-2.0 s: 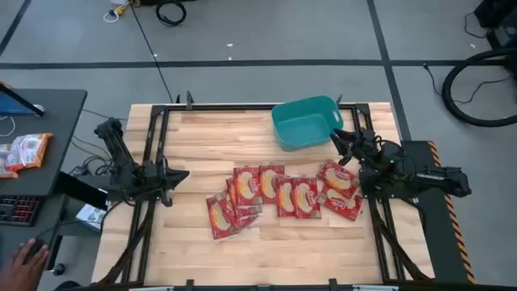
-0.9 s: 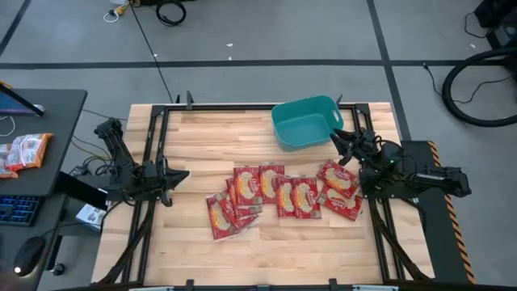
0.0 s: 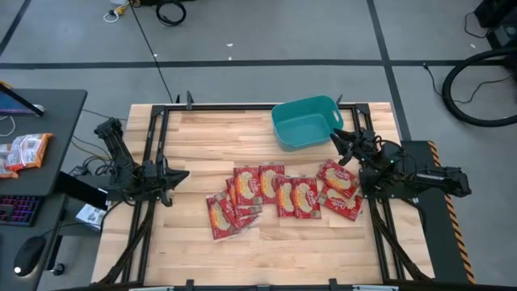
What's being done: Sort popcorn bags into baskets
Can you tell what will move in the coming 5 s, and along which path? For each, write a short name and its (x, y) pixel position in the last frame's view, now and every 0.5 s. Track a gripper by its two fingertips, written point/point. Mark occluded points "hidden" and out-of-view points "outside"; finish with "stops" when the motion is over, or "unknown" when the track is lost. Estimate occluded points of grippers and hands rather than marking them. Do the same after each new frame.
robot's left gripper: (189, 172)/(189, 173) (189, 172)/(189, 173) (189, 172)/(189, 173) (189, 172)/(189, 173) (189, 172)/(189, 173) (189, 172)/(189, 173) (188, 167)/(188, 167) (187, 154)/(188, 155) (184, 148)/(185, 151) (185, 144)/(187, 151) (185, 143)/(188, 151)
robot's right gripper: (329, 134)/(333, 129) (329, 134)/(333, 129) (329, 134)/(333, 129) (329, 134)/(333, 129) (329, 134)/(333, 129) (330, 133)/(333, 129) (332, 134)/(334, 128) (315, 143)/(317, 137) (295, 148)/(299, 139) (281, 142)/(286, 130) (274, 117)/(280, 106)

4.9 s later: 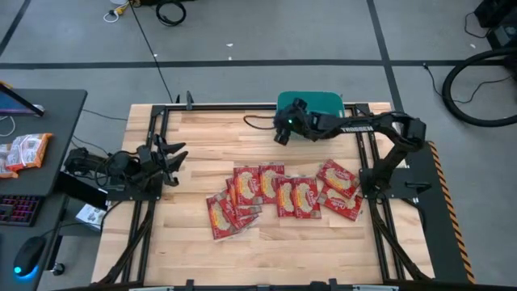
red popcorn bag: (338, 178) (338, 178) (338, 178) (338, 178) (338, 178) (339, 177) (326, 171) (308, 135) (309, 120) (312, 126) (312, 126)
robot's right gripper: (276, 121)/(282, 110) (272, 126)/(278, 115) (292, 171)/(299, 160) (319, 181)/(326, 172) (326, 186)/(334, 177) (332, 185)/(336, 180) (326, 178)/(326, 178) (308, 139)/(308, 139) (308, 121)/(308, 121) (306, 128)/(309, 120) (294, 169)/(300, 161)

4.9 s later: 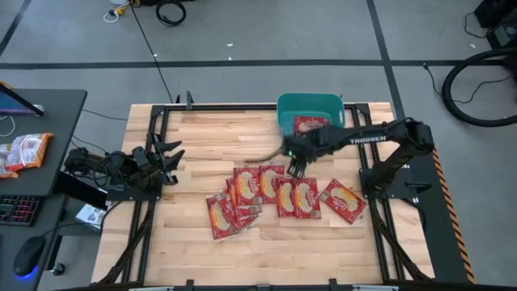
red popcorn bag: (343, 201) (343, 201) (343, 201) (343, 201) (344, 201) (328, 183) (314, 149) (310, 129) (309, 124) stops
robot's right gripper: (294, 164)/(299, 155) (295, 191)/(302, 183) (320, 208)/(327, 200) (333, 214)/(341, 207) (338, 212)/(343, 207) (328, 198)/(329, 197) (315, 156)/(315, 155) (315, 132)/(315, 130) (312, 128)/(313, 125) (311, 128)/(313, 120) (313, 136)/(316, 128)

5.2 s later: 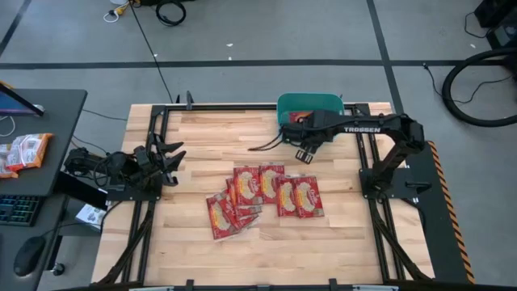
red popcorn bag: (308, 196) (308, 196) (308, 196) (308, 196) (312, 195) (316, 195) stops
robot's left gripper: (183, 143)/(186, 151) (183, 143)/(186, 150) (183, 143)/(185, 150) (183, 143)/(186, 150) (183, 143)/(186, 150) (183, 143)/(186, 150) (183, 143)/(185, 150) (183, 143)/(186, 150) (183, 143)/(186, 151) (189, 151)/(190, 159) (202, 161)/(203, 168)
robot's right gripper: (309, 145)/(313, 137) (289, 176)/(296, 169) (273, 199)/(280, 191) (273, 204)/(279, 197) (282, 207)/(285, 201) (287, 207)/(288, 207) (275, 201)/(275, 201) (273, 198)/(273, 198) (267, 205)/(269, 199) (274, 204)/(279, 195) (287, 204)/(291, 195)

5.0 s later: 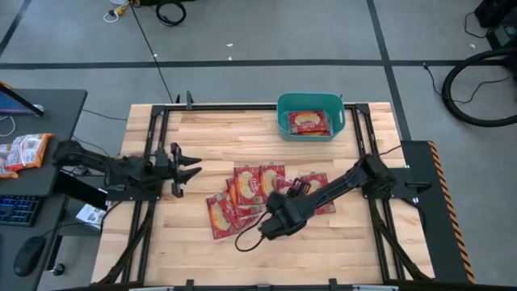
robot's left gripper: (202, 161)/(203, 168) (212, 165)/(213, 173) (214, 166)/(215, 173) (214, 165)/(215, 173) (214, 165)/(215, 173) (214, 165)/(215, 173) (214, 165)/(215, 173) (214, 165)/(215, 173) (220, 169)/(220, 177) (234, 178)/(233, 189) (249, 187)/(248, 198)
robot's right gripper: (287, 204)/(291, 195) (293, 201)/(298, 192) (281, 210)/(285, 201) (272, 224)/(274, 211) (273, 224)/(273, 214) (274, 221)/(274, 215) (275, 217)/(276, 216) (276, 212)/(276, 212) (275, 210)/(275, 210) stops

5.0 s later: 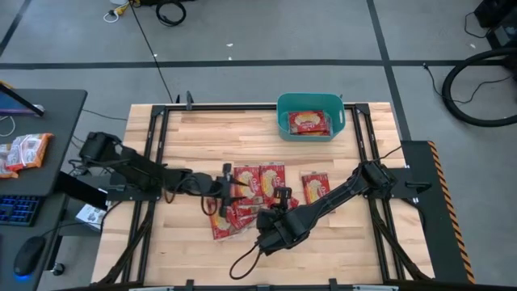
red popcorn bag: (280, 206) (277, 206) (274, 206) (273, 206) (271, 205) (269, 203) (269, 203) (269, 202) (270, 203) (273, 196) (283, 179)
robot's left gripper: (249, 187)/(248, 198) (263, 196)/(261, 207) (269, 204)/(266, 214) (268, 208)/(267, 209) (266, 206)/(265, 207) (264, 202)/(264, 203) (264, 202)/(264, 203) (265, 201)/(265, 203) (264, 202)/(264, 203) (260, 189)/(260, 199) (249, 181)/(249, 191)
robot's right gripper: (272, 208)/(272, 208) (269, 209)/(269, 209) (264, 210)/(264, 210) (265, 209)/(265, 208) (278, 211)/(281, 201) (291, 216)/(295, 204) (291, 216)/(295, 206) (280, 212)/(284, 202) (277, 209)/(278, 207) (279, 206)/(280, 203) (289, 177)/(290, 175)

